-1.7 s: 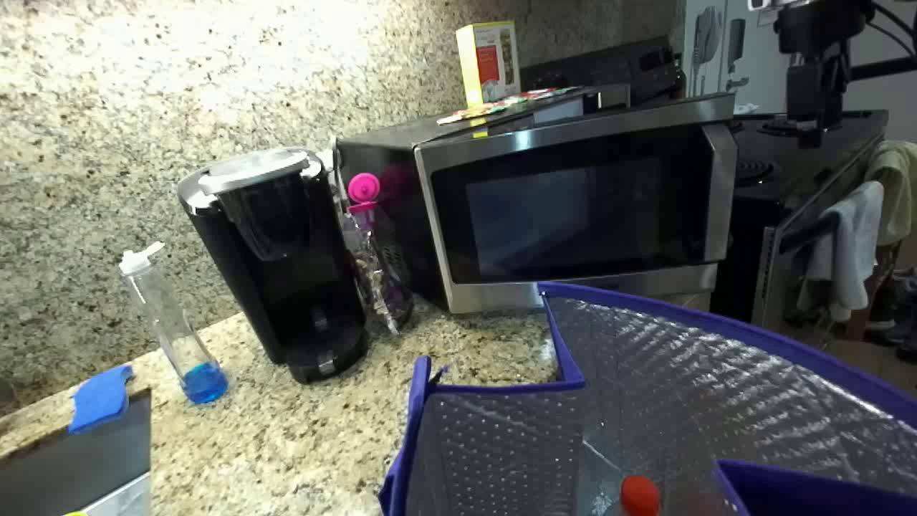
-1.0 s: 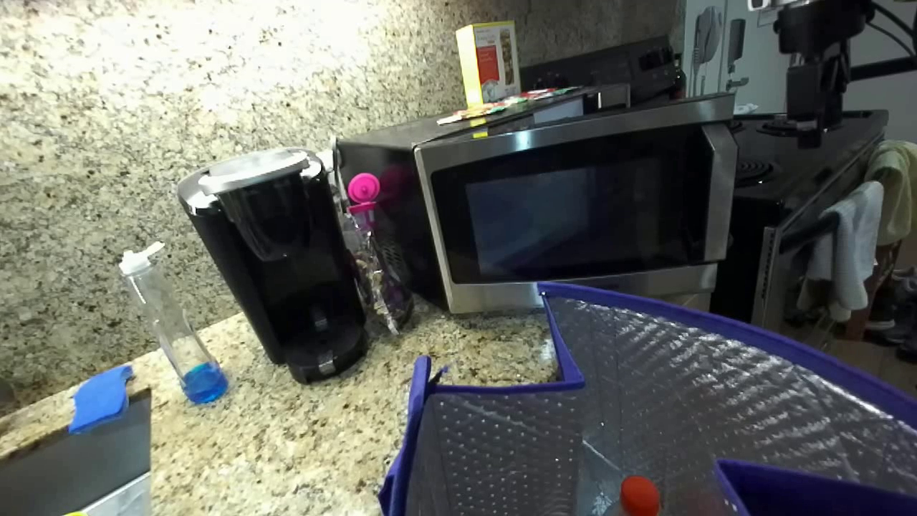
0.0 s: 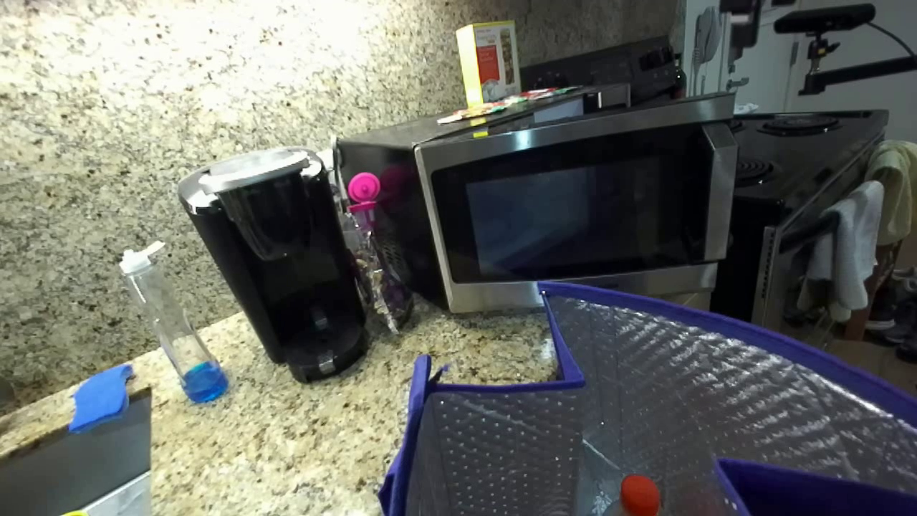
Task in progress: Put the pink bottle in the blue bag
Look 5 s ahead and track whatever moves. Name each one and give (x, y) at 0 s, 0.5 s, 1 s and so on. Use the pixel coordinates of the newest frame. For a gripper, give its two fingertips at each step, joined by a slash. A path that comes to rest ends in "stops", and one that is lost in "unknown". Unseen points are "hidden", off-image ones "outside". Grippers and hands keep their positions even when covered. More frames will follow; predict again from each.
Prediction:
black robot gripper: (742, 44)/(736, 56) (662, 36)/(658, 38) (583, 32)/(581, 21) (492, 51)/(490, 34) (429, 83)/(419, 60) (399, 114)/(374, 78) (401, 149)/(367, 119) (386, 162)/(355, 132) (370, 182)/(348, 151) (380, 192)/(358, 164) (381, 196)/(358, 168)

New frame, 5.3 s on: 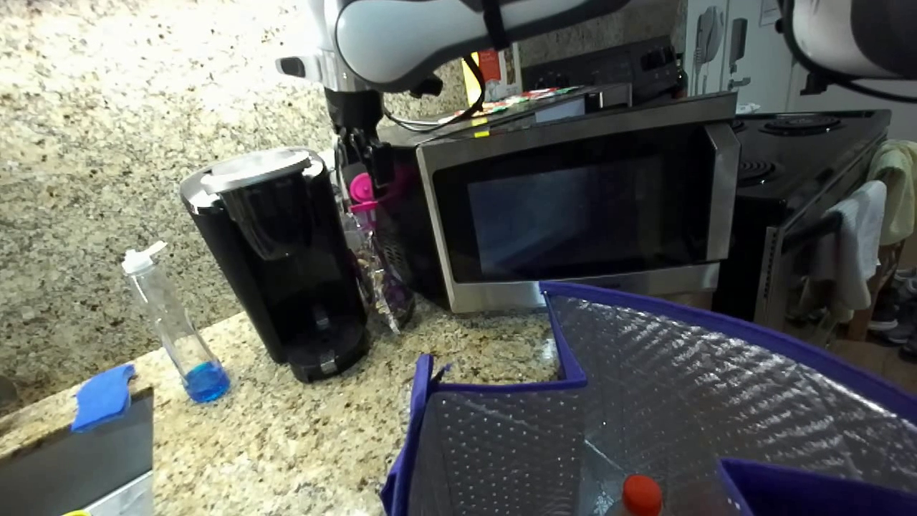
pink filter cup with lid: (365, 201) (365, 201) (365, 198) (365, 194) (356, 184) (323, 153) (288, 133) (251, 130) (213, 118) (199, 76) (228, 62)
black robot gripper: (381, 196)/(358, 169) (384, 199)/(357, 177) (377, 192)/(359, 176) (369, 185)/(361, 175) (354, 170)/(353, 164) (316, 134)/(316, 128) (278, 112)/(278, 105) (237, 109)/(240, 102) (196, 97)/(201, 89) (170, 38)/(178, 31) outside

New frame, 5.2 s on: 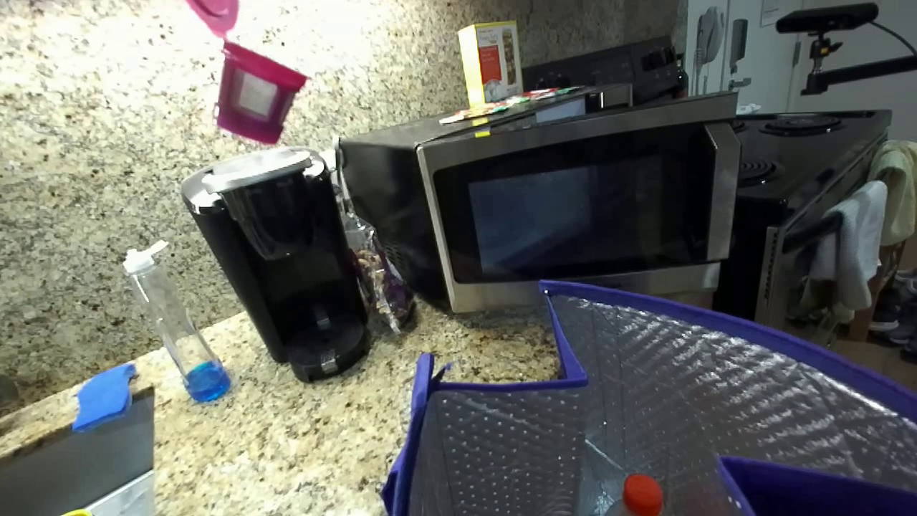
pink filter cup with lid: (245, 63) (245, 67) (273, 79) (307, 93) (407, 140) (507, 186) (587, 244) (541, 370) (552, 440) (599, 490) hidden
black robot gripper: outside outside outside outside outside outside (518, 164)/(560, 135) (472, 302)/(510, 280) (450, 366)/(517, 343) (426, 424)/(557, 373) (413, 369)/(581, 275)

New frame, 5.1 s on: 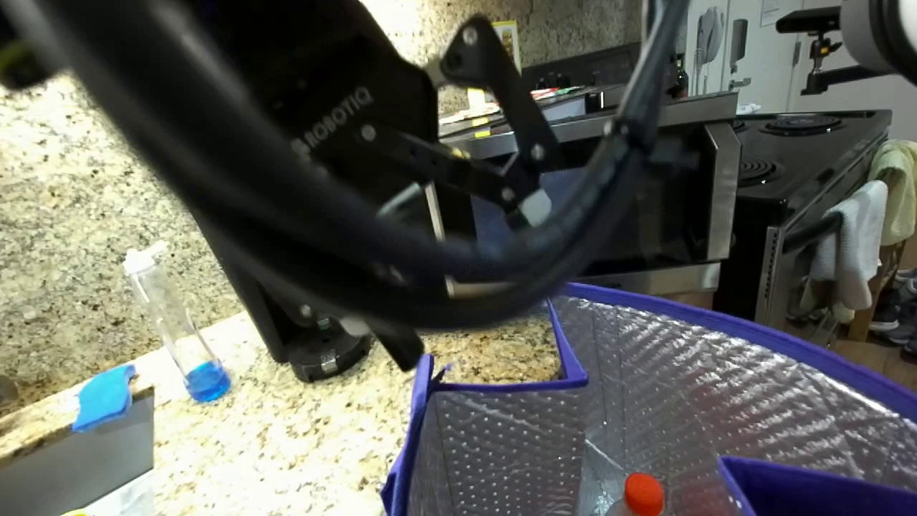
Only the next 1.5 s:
black robot gripper: (411, 361)/(585, 262) (317, 57)/(480, 0) outside outside

